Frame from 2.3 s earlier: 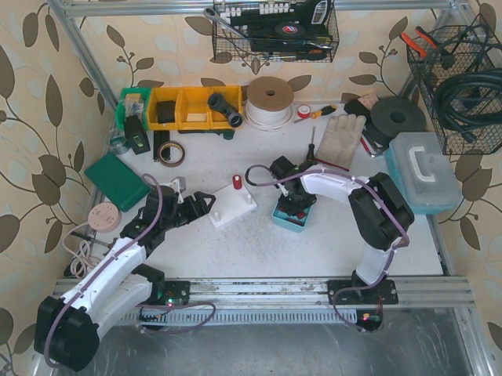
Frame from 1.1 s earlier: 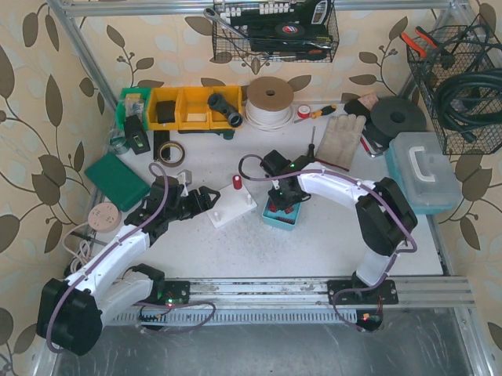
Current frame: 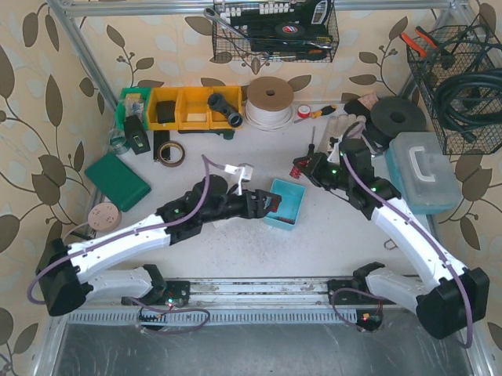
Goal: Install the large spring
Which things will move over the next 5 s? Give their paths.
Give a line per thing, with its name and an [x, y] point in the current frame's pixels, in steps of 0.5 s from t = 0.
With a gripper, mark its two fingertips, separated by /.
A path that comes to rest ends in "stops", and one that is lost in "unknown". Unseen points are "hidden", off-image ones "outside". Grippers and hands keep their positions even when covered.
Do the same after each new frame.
large red spring: [297, 170] [299, 167] [301, 165] [302, 164] [303, 165] [303, 167] [301, 170] [298, 171] [289, 174] [279, 179] hidden
robot's left gripper: [265, 197]/[280, 198] [282, 180]/[299, 182] [283, 176]/[302, 178] [289, 171]/[306, 172] [296, 168]/[310, 170] [301, 169]/[309, 170] [300, 172]/[307, 173] [296, 172]/[304, 173] [290, 177]/[298, 178] [247, 179]/[256, 179] [204, 193]/[214, 194]
robot's right gripper: [295, 162]/[300, 166] [300, 159]/[301, 166] [304, 156]/[303, 164] [305, 155]/[304, 163] [306, 156]/[305, 163] [307, 157]/[306, 165] [308, 161]/[306, 168] [303, 161]/[302, 168] [296, 159]/[298, 177] [299, 166]/[313, 177] [262, 185]/[281, 187]

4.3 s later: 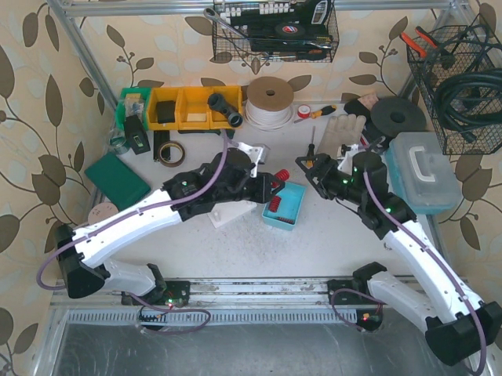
large red spring: [279, 179] hidden hidden [198, 183] [200, 187] [201, 190] [201, 190] [201, 190] [202, 193] stops
robot's left gripper: [273, 183]/[282, 184] [214, 186]/[224, 186] [200, 194]/[209, 195] [196, 187]/[205, 187] [197, 191]/[206, 191] [198, 195]/[207, 195] [198, 196]/[206, 196] [197, 194]/[206, 194] [198, 197]/[206, 197] stops
robot's right gripper: [298, 161]/[306, 175] [278, 179]/[296, 185] [267, 193]/[287, 192] [270, 182]/[291, 182] [270, 183]/[296, 185] [272, 185]/[298, 187] stops

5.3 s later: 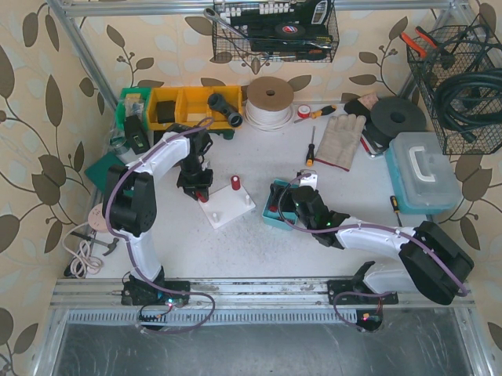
robot's left gripper: [199, 200]/[207, 199] [200, 201]/[208, 200] [201, 203]/[209, 203] [201, 203]/[210, 203] [202, 206]/[210, 206] [201, 206]/[212, 206] [202, 192]/[221, 191] [207, 207]/[224, 204] [211, 201]/[225, 199] [207, 199]/[222, 197] [207, 199]/[222, 196]
robot's right gripper: [273, 185]/[298, 188] [273, 185]/[298, 188] [272, 185]/[298, 188] [272, 185]/[297, 188] [272, 185]/[297, 188] [272, 185]/[297, 188] [272, 186]/[298, 188] [278, 188]/[302, 193] [276, 199]/[293, 203] [275, 199]/[289, 203] [276, 200]/[288, 203]

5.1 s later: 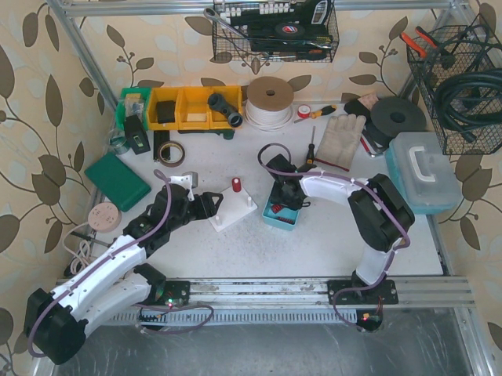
large red spring: [278, 207] [277, 207] [276, 207] [277, 209] [277, 209] [278, 207] [279, 205] [284, 197] [290, 188] stops
robot's left gripper: [207, 199]/[222, 196] [207, 200]/[223, 197] [208, 202]/[224, 199] [211, 200]/[227, 196] [213, 199]/[229, 196] [214, 197]/[229, 194] [214, 197]/[229, 193] [239, 195]/[251, 193] [276, 193]/[287, 192] [284, 192]/[295, 190] [282, 195]/[293, 194]
robot's right gripper: [276, 200]/[288, 204] [275, 201]/[287, 205] [275, 200]/[283, 202] [275, 201]/[283, 202] [275, 200]/[283, 201] [274, 199]/[282, 199] [274, 193]/[283, 192] [280, 187]/[288, 188] [291, 176]/[298, 179] [288, 175]/[293, 178] [288, 174]/[294, 178]

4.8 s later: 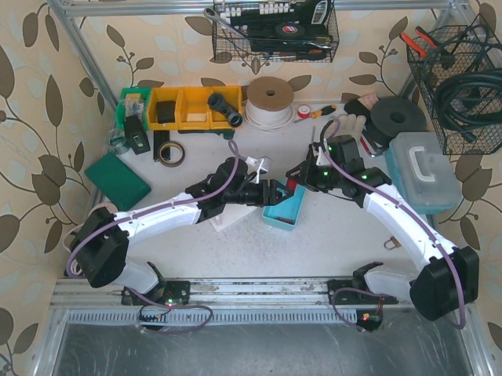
large red spring: [291, 185] [291, 185] [292, 185] [288, 190] [276, 201] [267, 206] [270, 206] [273, 210] stops
robot's left gripper: [281, 195]/[293, 194] [286, 196]/[297, 193] [292, 190]/[299, 188] [291, 192]/[297, 190] [273, 204]/[280, 209] [263, 206]/[270, 212] [266, 207]/[273, 212] [269, 211]/[275, 218] stops
robot's right gripper: [288, 174]/[294, 178] [288, 174]/[294, 177] [289, 174]/[295, 177] [288, 171]/[300, 176] [284, 180]/[294, 187] [283, 192]/[293, 202] [276, 198]/[287, 208] [274, 200]/[284, 208] [270, 206]/[278, 211] stops

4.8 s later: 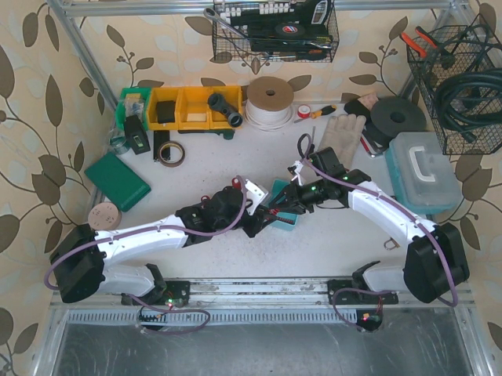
large red spring: [274, 211] [274, 209] [278, 206] [282, 204] [288, 199] hidden hidden hidden hidden hidden hidden
robot's left gripper: [269, 212]/[275, 218] [266, 207]/[280, 220] [259, 200]/[277, 214] [245, 194]/[265, 207] [227, 193]/[247, 202] [190, 195]/[213, 197] [189, 199]/[216, 199] [189, 195]/[216, 193] [182, 199]/[210, 197] [189, 200]/[218, 199] [189, 199]/[216, 196]
robot's right gripper: [271, 206]/[275, 208] [272, 203]/[276, 205] [276, 201]/[281, 203] [280, 199]/[286, 200] [283, 192]/[290, 191] [260, 185]/[268, 182] [251, 188]/[258, 184] [247, 184]/[254, 180] [250, 181]/[257, 177] stops

